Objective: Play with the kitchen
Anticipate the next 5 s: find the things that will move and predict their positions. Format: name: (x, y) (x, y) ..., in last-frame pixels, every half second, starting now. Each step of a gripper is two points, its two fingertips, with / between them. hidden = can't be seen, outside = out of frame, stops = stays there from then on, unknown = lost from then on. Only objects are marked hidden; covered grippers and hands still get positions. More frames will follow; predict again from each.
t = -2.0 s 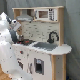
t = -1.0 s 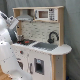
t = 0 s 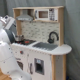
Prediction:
gripper: (16, 27)/(12, 33) (15, 26)/(11, 32) (13, 24)/(10, 32) (11, 23)/(9, 31) (10, 22)/(9, 30) (9, 20)/(9, 27) (7, 17)/(8, 25) (7, 16)/(9, 23) (7, 18)/(9, 24) (6, 22)/(9, 27) (5, 25)/(8, 29)

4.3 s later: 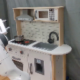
gripper: (7, 20)/(9, 26) (5, 24)/(8, 29) (4, 27)/(8, 31) (3, 30)/(7, 33) (1, 33)/(5, 36) outside/(4, 39) outside/(4, 42) (1, 44)/(6, 45) (5, 47)/(10, 48) (7, 49)/(12, 50) (7, 48)/(12, 49)

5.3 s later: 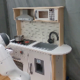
gripper: (9, 49)/(10, 49) (10, 49)/(10, 49) (10, 49)/(10, 49) (10, 49)/(10, 49) (10, 49)/(10, 49) (10, 49)/(10, 49) (10, 49)/(10, 49) (9, 48)/(10, 50) (6, 46)/(9, 52) (5, 44)/(8, 49) (4, 39)/(8, 44)

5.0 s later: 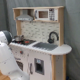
gripper: (4, 39)/(8, 44) (4, 33)/(9, 38) (6, 30)/(10, 36) (8, 28)/(11, 34) (9, 26)/(11, 33) (10, 26)/(11, 33) (12, 27)/(12, 34) (14, 28)/(12, 35) (14, 29)/(12, 36) (15, 30)/(12, 36) (15, 30)/(11, 36)

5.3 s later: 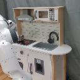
gripper: (15, 31)/(10, 36) (16, 32)/(10, 36) (16, 33)/(11, 37) (16, 34)/(11, 38) (16, 34)/(11, 38) (17, 35)/(11, 38) (19, 36)/(14, 39) (19, 37)/(14, 40) (19, 37)/(15, 40) (19, 37)/(15, 40) (19, 39)/(15, 41)

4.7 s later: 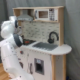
small steel pot: (19, 38) (19, 38) (19, 38) (19, 38) (19, 37) (19, 36) (18, 34) (19, 33) (21, 34) (22, 34) (23, 35)
gripper: (19, 38)/(15, 41) (18, 39)/(16, 41) (16, 40)/(16, 40) (16, 39)/(16, 39) (17, 38)/(17, 38) (16, 37)/(16, 37) (14, 35)/(14, 35) (16, 34)/(16, 34) (18, 35)/(18, 35) (19, 35)/(19, 35) (20, 37)/(20, 37)

